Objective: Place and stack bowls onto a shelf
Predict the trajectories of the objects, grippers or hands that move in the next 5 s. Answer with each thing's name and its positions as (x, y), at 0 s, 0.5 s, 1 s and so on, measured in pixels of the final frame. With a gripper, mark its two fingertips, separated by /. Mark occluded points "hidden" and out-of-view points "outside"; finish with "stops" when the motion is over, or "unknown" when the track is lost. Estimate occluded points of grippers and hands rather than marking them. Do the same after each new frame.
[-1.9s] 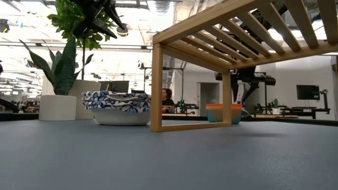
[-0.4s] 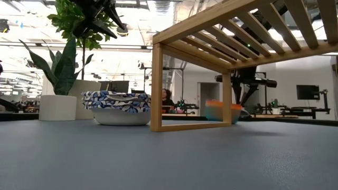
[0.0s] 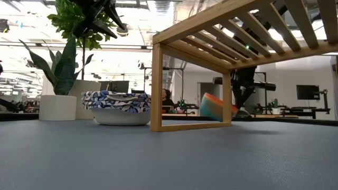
orange plastic bowl: (219, 108) (222, 107) (250, 112) stops
yellow plastic bowl: (219, 109) (222, 109) (250, 115) stops
blue plastic bowl: (218, 111) (223, 110) (250, 116) stops
robot's right gripper: (234, 117)/(234, 117) (230, 98)/(230, 98) (243, 84)/(243, 84) (252, 110)/(264, 109) (251, 104)/(258, 103) (256, 107)/(257, 106) (264, 107)/(263, 106) (266, 107)/(262, 107) (266, 107)/(260, 107) (263, 107)/(256, 107) (270, 113)/(262, 113)

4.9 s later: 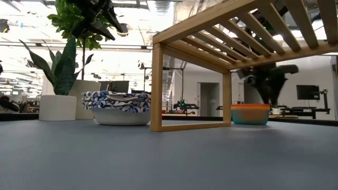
robot's right gripper: (270, 113)/(263, 113) (262, 112)/(255, 112) (260, 113)/(255, 112) (258, 112)/(258, 112) (250, 90)/(250, 90) (253, 104)/(248, 104) (255, 112)/(251, 113) (253, 113)/(253, 113) (250, 100)/(250, 100) (261, 117)/(257, 117) (257, 116)/(256, 116)

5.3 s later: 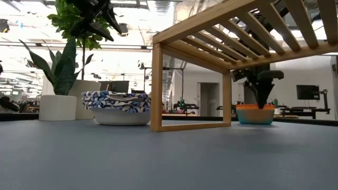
orange plastic bowl: (255, 112) (249, 101) (248, 101) (249, 100) (250, 92) hidden hidden hidden hidden hidden hidden
yellow plastic bowl: (255, 115) (249, 105) (248, 106) (249, 106) (251, 111) (252, 115) stops
blue plastic bowl: (255, 116) (249, 107) (248, 109) (249, 109) (251, 113) (252, 117) stops
robot's right gripper: (257, 116)/(257, 116) (249, 103)/(249, 103) (247, 101)/(247, 101) (246, 102)/(246, 102) (241, 90)/(241, 90) (254, 42)/(254, 43) outside outside outside outside outside

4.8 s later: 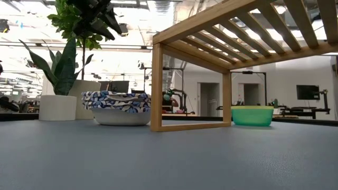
yellow plastic bowl: (252, 115) (252, 115) (252, 115) (252, 115) (252, 115) (252, 115) (252, 115) (252, 115) (255, 115) (251, 97) (255, 83)
blue plastic bowl: (252, 117) (252, 117) (252, 117) (252, 117) (252, 117) (252, 117) (252, 117) (252, 117) (255, 117) (251, 99) (255, 85)
robot's right gripper: outside outside outside outside (246, 26)/(249, 28) (262, 85)/(266, 85) (260, 106)/(264, 106) (258, 117)/(262, 117) (261, 116)/(261, 116) (257, 97)/(257, 97) (264, 88)/(264, 88)

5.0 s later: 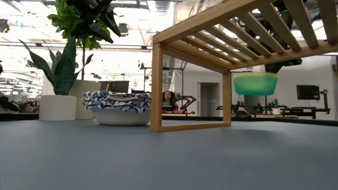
yellow plastic bowl: (255, 83) (258, 74) (259, 17) hidden hidden hidden hidden hidden hidden hidden hidden
blue plastic bowl: (255, 85) (253, 117) stops
robot's right gripper: (264, 88)/(264, 88) (267, 81)/(267, 81) (267, 33)/(267, 33) outside outside outside outside outside outside outside outside

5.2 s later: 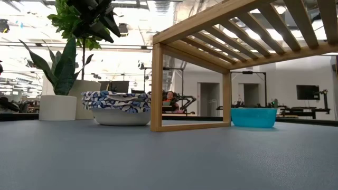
blue plastic bowl: (253, 117) (253, 117) (253, 117) (253, 117) (253, 117) (252, 117) (246, 100) hidden hidden hidden hidden
robot's right gripper: outside outside/(274, 0) (255, 53)/(264, 54) (259, 93)/(269, 95) (254, 108)/(266, 110) (259, 124)/(268, 125) (260, 116)/(260, 116) (247, 50)/(247, 51) outside outside outside

